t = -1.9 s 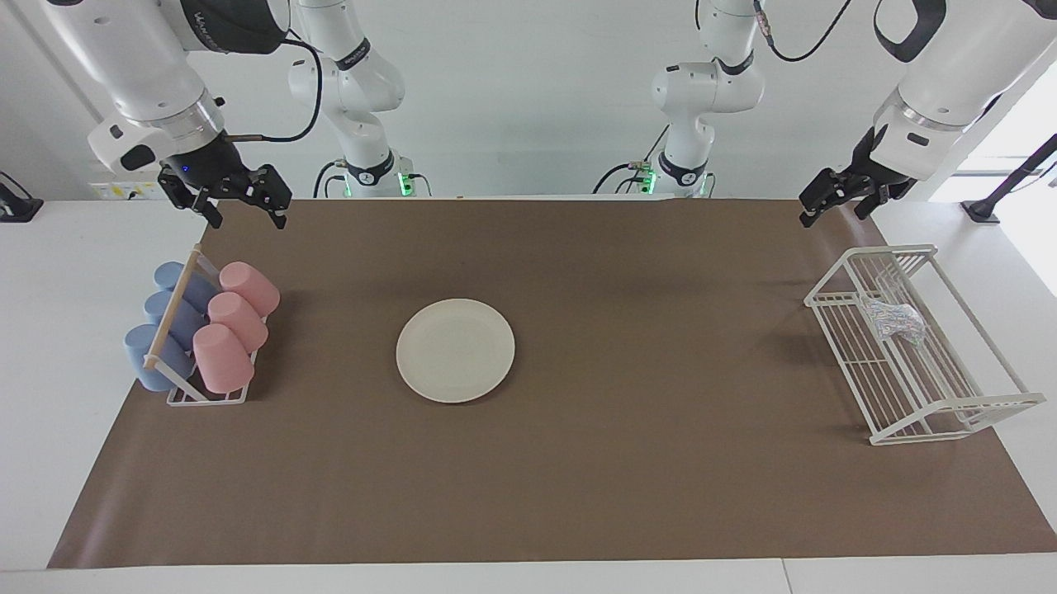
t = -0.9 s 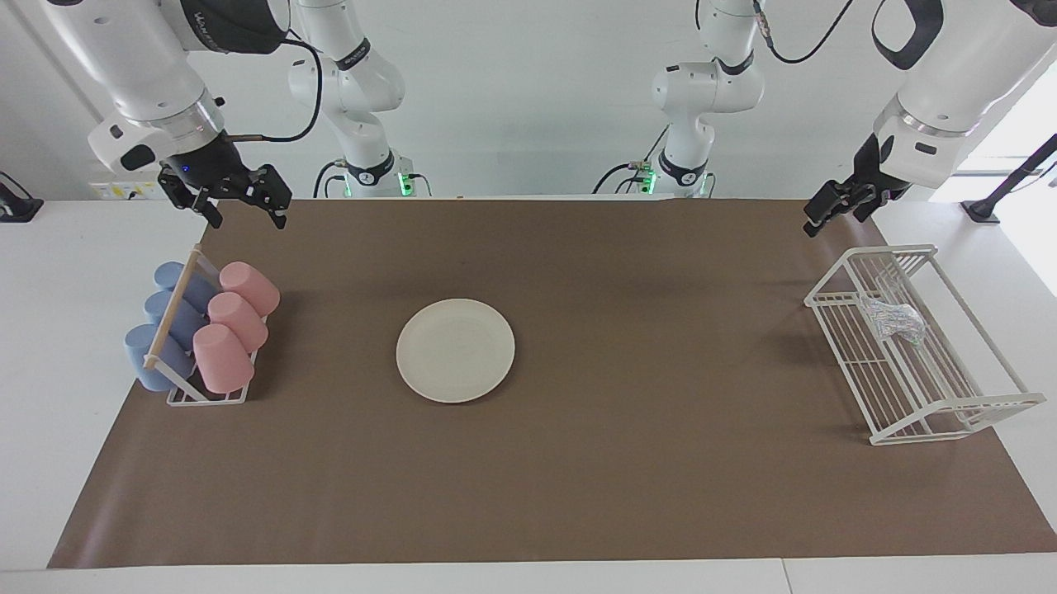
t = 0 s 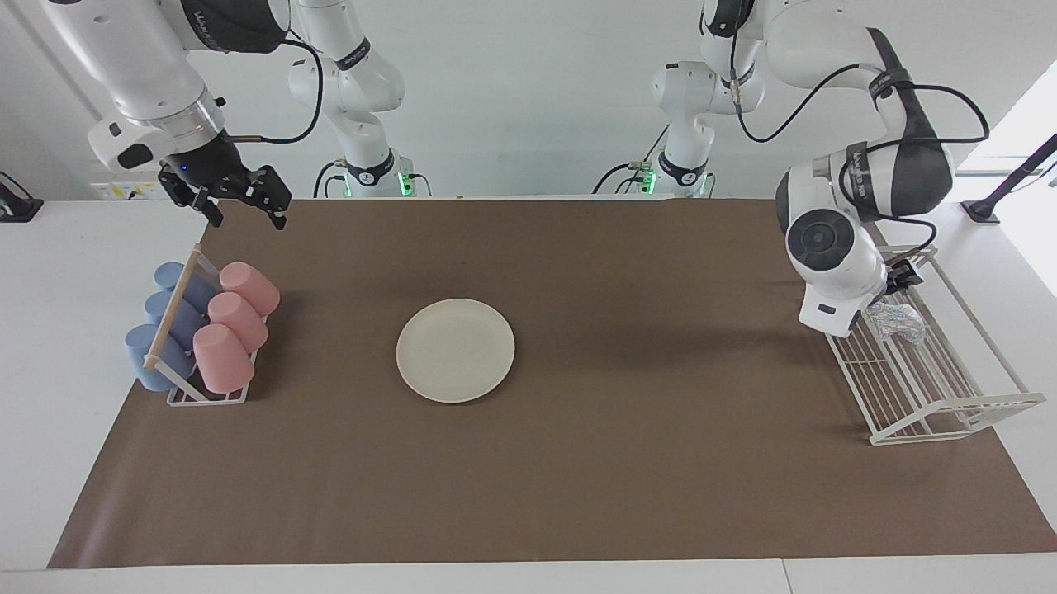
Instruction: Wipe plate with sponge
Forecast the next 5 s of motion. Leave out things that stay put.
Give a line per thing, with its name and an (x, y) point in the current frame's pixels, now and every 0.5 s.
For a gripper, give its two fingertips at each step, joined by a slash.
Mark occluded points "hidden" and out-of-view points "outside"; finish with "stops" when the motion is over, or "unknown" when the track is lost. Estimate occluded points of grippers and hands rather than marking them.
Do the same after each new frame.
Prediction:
silver mesh sponge: (893, 318) (893, 318) (896, 321) (900, 323) (850, 287) (784, 243) (718, 217) (651, 190) (613, 180) (595, 173) (590, 170)
robot's left gripper: (844, 310)/(901, 288) (857, 337)/(913, 318) (865, 337)/(907, 323) (890, 330)/(893, 329) (872, 310)/(875, 308) (803, 250)/(806, 249) (748, 223)/(749, 223) (678, 196)/(678, 197) (628, 182)/(628, 184) (609, 180)/(609, 182) (608, 178)/(608, 180)
robot's right gripper: (221, 223)/(280, 226) (223, 220)/(281, 225) (228, 216)/(284, 222) (228, 215)/(285, 222) (234, 213)/(289, 223) (299, 195)/(340, 220) (392, 169)/(412, 207) (445, 159)/(454, 199) (532, 141)/(536, 176) (579, 141)/(583, 173) (583, 151)/(590, 182)

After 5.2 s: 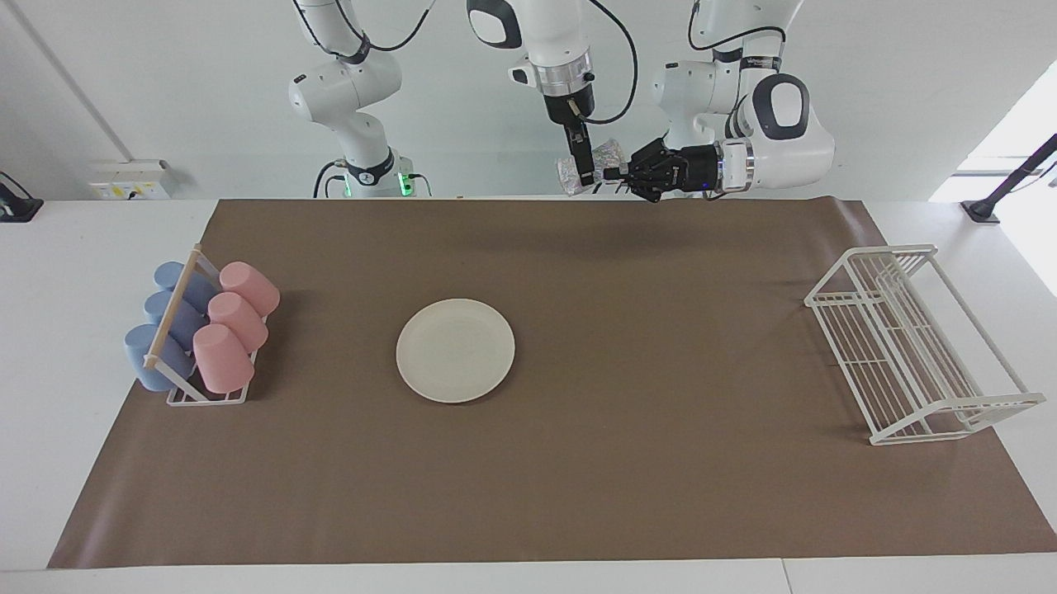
silver mesh sponge: (590, 168) (590, 167) (591, 166) (545, 211) (492, 291) (467, 326) (443, 341) (454, 340) (470, 339) (443, 352) (469, 339)
robot's left gripper: (607, 175)/(607, 177) (606, 173)/(606, 175) (606, 165)/(606, 180) (615, 154)/(614, 189) (619, 160)/(625, 192) (659, 184)/(682, 207) (694, 202)/(729, 216) (700, 219)/(739, 226) stops
robot's right gripper: (580, 154)/(588, 184) (585, 171)/(590, 182) (588, 174)/(590, 178) (539, 222)/(541, 226) (489, 309)/(491, 313) (477, 331)/(480, 335) (419, 355)/(421, 358) (461, 345)/(463, 348) (478, 343)/(480, 346) (432, 362)/(434, 365) (474, 346)/(476, 348)

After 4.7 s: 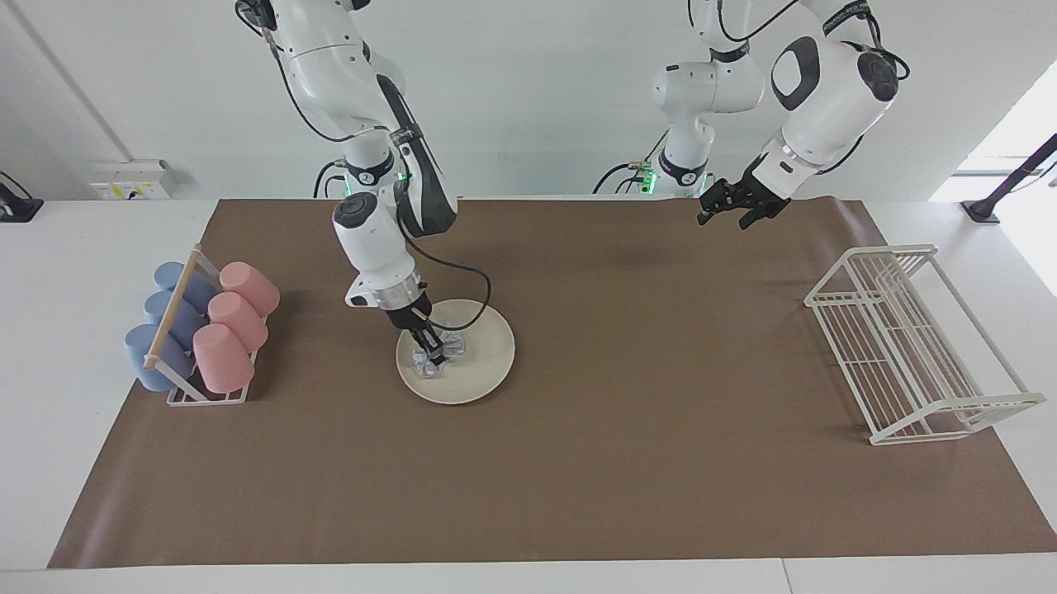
silver mesh sponge: (439, 355) (488, 330) (491, 278) (502, 220) (536, 178) (569, 191) (571, 196) (571, 196) (569, 197) (575, 206) (584, 217)
robot's left gripper: (702, 222)/(741, 225) (703, 222)/(741, 226) (703, 222)/(741, 226) (676, 214)/(706, 222) (655, 188)/(664, 205) (604, 164)/(612, 187) (601, 175)/(610, 197) (589, 183)/(596, 196) (589, 191)/(590, 192) (589, 191)/(590, 192) (602, 204)/(603, 205)
robot's right gripper: (436, 361)/(438, 363) (487, 339)/(489, 342) (492, 324)/(494, 327) (485, 218)/(487, 224) (527, 189)/(529, 192) (567, 206)/(568, 209) (566, 208)/(568, 211) (566, 208)/(568, 211) (566, 208)/(567, 211) (517, 204)/(537, 225) (405, 216)/(447, 238)

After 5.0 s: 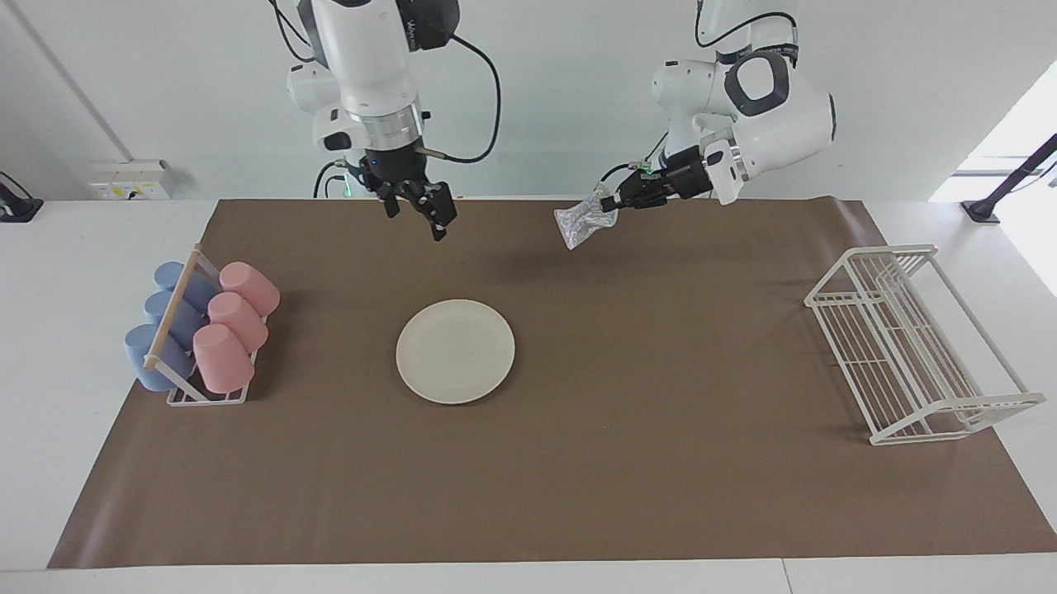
silver mesh sponge: (585, 218) (626, 235) (683, 242) (757, 243) (827, 259) (881, 293) (894, 307) stops
robot's left gripper: (604, 206)/(605, 207) (636, 233)/(638, 233) (692, 231)/(694, 231) (751, 226)/(754, 225) (813, 244)/(815, 243) (869, 287)/(871, 286) (875, 303)/(878, 302) (874, 306)/(876, 305) (866, 313)/(889, 302) (841, 322)/(888, 299) (829, 288)/(884, 265)
robot's right gripper: (398, 217)/(441, 238) (272, 223)/(326, 233) (242, 224)/(300, 227) (225, 218)/(282, 219) stops

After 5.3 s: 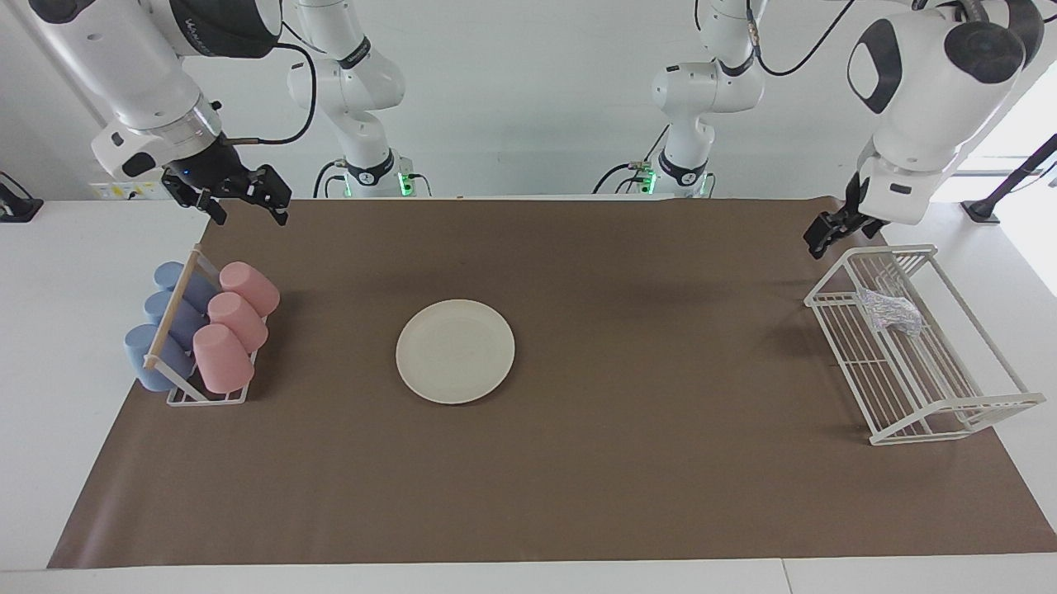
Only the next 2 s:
robot's left gripper: (818, 251)/(867, 232) (798, 217)/(844, 206) (799, 225)/(845, 214) (791, 217)/(840, 207) unknown

